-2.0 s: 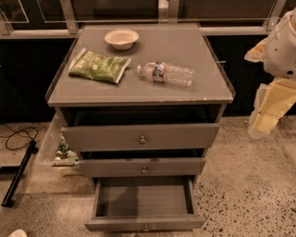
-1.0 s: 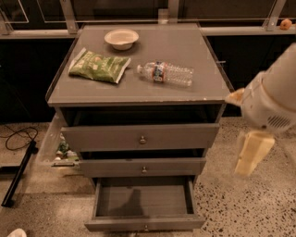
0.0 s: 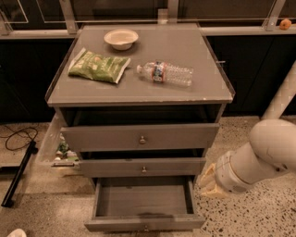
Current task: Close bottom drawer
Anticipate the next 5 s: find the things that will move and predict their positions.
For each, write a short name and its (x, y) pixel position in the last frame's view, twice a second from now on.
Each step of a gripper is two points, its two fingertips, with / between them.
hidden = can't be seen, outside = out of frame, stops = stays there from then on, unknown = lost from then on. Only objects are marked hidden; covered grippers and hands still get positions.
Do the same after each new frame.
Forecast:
robot gripper with yellow fingers: (199, 185)/(202, 193) (198, 183)/(201, 191) (195, 191)/(197, 198) (191, 205)/(193, 211) (187, 218)/(189, 223) (186, 219)/(187, 223) (183, 220)/(185, 224) (180, 221)/(181, 224) (180, 220)/(181, 224) (185, 218)/(186, 221) (184, 218)/(185, 222)

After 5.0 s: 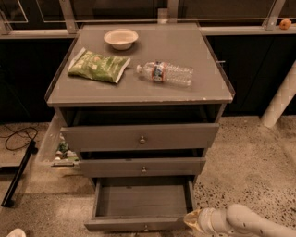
gray wooden drawer: (145, 204) (145, 204) (145, 204) (145, 204) (145, 204) (145, 204) (145, 204) (145, 203) (145, 199) (145, 192) (145, 187)
robot gripper with yellow fingers: (184, 218)/(185, 222) (182, 221)/(183, 224) (180, 223)/(181, 227) (180, 225)/(181, 230) (178, 228)/(179, 232) (177, 228)/(177, 232) (177, 228)/(177, 232) (177, 225)/(177, 233) (176, 218)/(178, 235) (176, 207)/(176, 235) (168, 206)/(169, 223)

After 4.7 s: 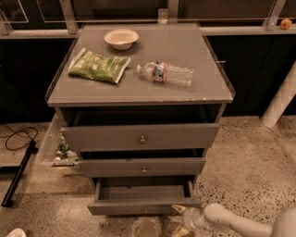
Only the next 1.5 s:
gray wooden drawer: (145, 191) (144, 185) (144, 182) (144, 182)
robot gripper with yellow fingers: (172, 206)/(173, 235) (166, 205)/(166, 216) (164, 206)/(164, 209) (165, 197)/(166, 221)

